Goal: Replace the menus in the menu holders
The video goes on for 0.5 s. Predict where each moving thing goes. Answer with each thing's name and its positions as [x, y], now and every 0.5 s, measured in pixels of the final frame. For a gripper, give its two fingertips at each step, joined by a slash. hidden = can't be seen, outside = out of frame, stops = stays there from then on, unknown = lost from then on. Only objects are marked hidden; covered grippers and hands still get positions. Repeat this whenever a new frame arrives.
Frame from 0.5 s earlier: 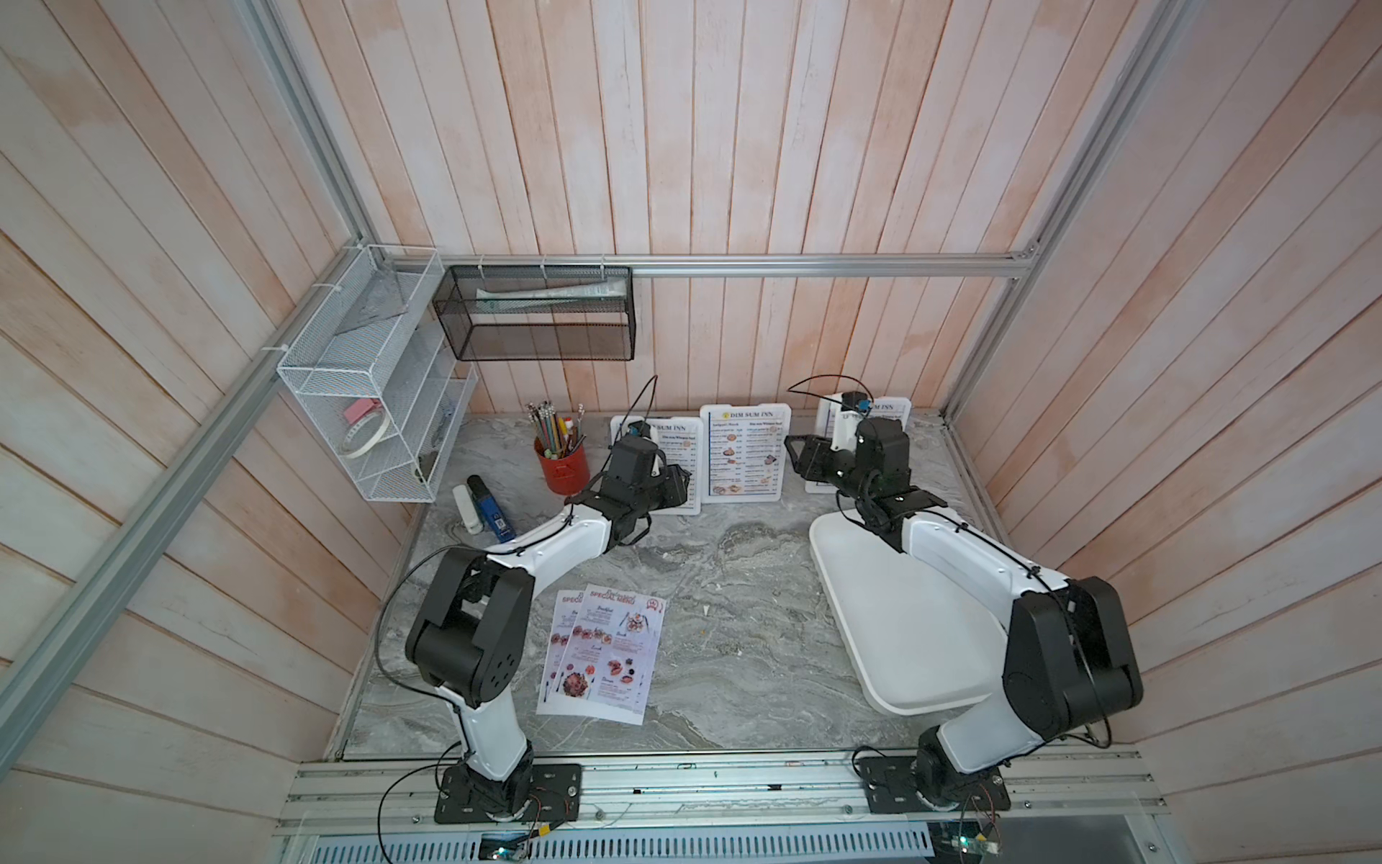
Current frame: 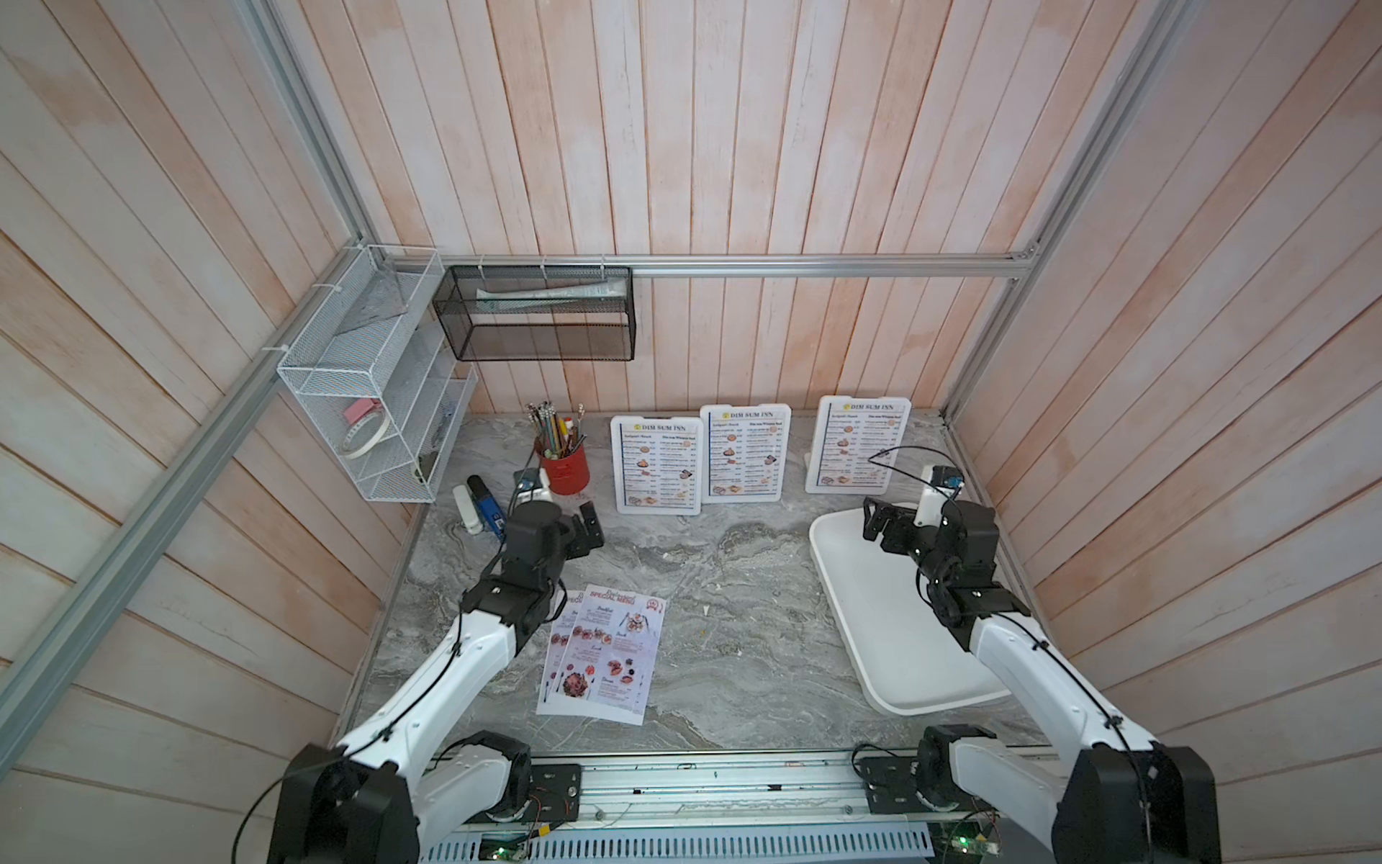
robot's left gripper: [540, 518]/[593, 506] [503, 537]/[556, 529]
robot's right gripper: [867, 500]/[915, 508] [891, 530]/[945, 542]

